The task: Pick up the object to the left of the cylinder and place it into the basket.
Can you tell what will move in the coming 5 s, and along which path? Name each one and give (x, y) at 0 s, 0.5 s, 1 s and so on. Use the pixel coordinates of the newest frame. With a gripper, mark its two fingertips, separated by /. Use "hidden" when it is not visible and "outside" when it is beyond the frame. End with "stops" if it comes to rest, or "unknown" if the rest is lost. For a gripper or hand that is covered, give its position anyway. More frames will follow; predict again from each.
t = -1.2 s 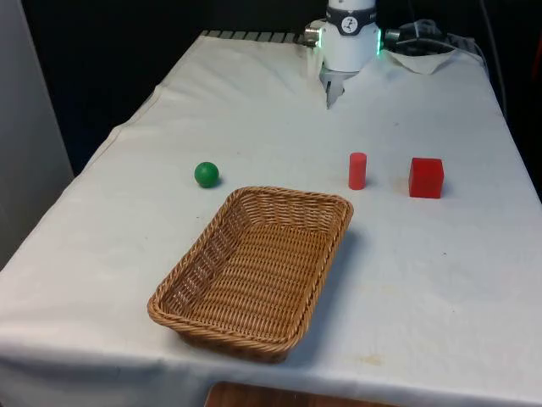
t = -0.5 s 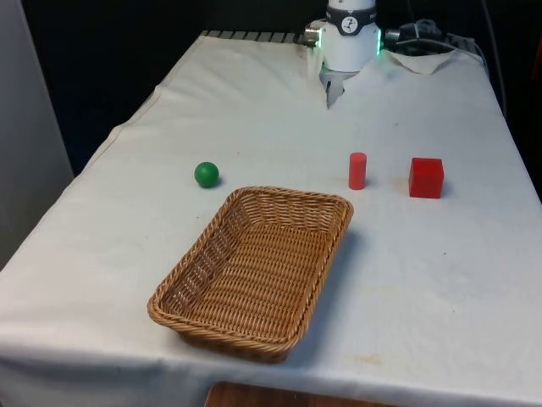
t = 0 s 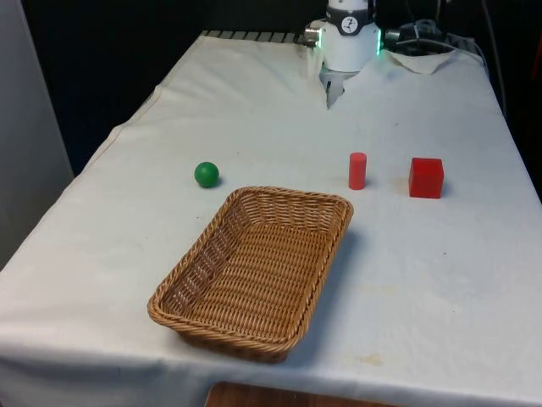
black two-finger gripper: (370, 18)/(437, 20) (385, 42)/(452, 44) (398, 66)/(465, 69) (409, 90)/(474, 94) (409, 111)/(471, 117) (409, 131)/(469, 140) (404, 145)/(463, 155) (396, 159)/(453, 170) (395, 168)/(445, 177) (395, 175)/(438, 183) (396, 180)/(433, 187)

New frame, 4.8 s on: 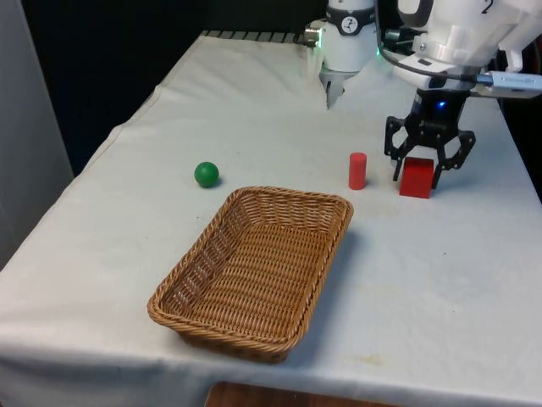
red cube: (417, 178) (416, 178) (413, 177) (402, 175) (390, 172) (362, 173) (323, 178) (288, 207) (271, 224) (267, 238) (265, 244)
black two-finger gripper: (395, 179)/(434, 187) (397, 181)/(432, 187) (395, 180)/(430, 187) (382, 177)/(419, 185) (368, 174)/(408, 183) (340, 174)/(380, 186) (301, 177)/(340, 191) (266, 204)/(304, 219) (249, 222)/(287, 238) (242, 215)/(296, 237) (236, 202)/(299, 226)

